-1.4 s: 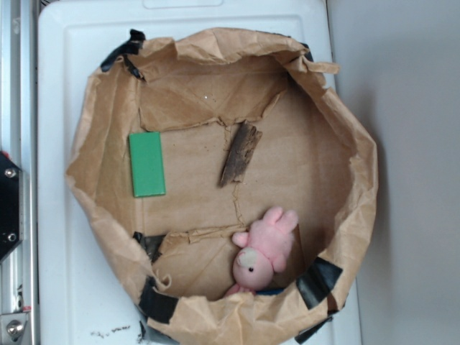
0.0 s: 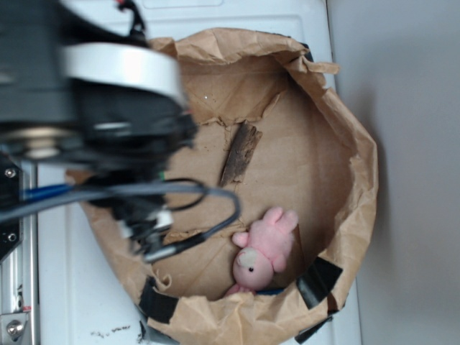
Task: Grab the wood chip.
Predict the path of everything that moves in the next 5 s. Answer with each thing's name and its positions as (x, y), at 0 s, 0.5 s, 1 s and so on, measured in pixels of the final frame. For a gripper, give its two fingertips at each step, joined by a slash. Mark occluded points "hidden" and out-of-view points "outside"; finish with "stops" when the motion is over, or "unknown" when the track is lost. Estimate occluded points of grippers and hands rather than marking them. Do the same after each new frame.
brown wood chip: (241, 154) (241, 154) (241, 154) (241, 154) (241, 154) (241, 154) (241, 154) (234, 168) stops
robot's right gripper: (131, 134)/(156, 219) (234, 162)/(261, 243) (236, 163)/(262, 245) (226, 154)/(260, 221) (230, 145)/(274, 200) (266, 151)/(307, 199) (272, 153)/(313, 199) (264, 151)/(309, 201) (259, 140)/(300, 190) (240, 129)/(277, 182) (232, 134)/(271, 186)

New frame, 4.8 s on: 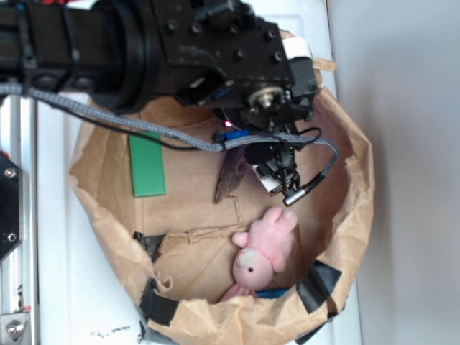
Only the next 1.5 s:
brown wood chip: (232, 170) (232, 170) (232, 170) (240, 177)
robot's right gripper: (240, 128)/(277, 181) (207, 146)/(253, 192) (215, 160)/(262, 202) (250, 165)/(285, 198)

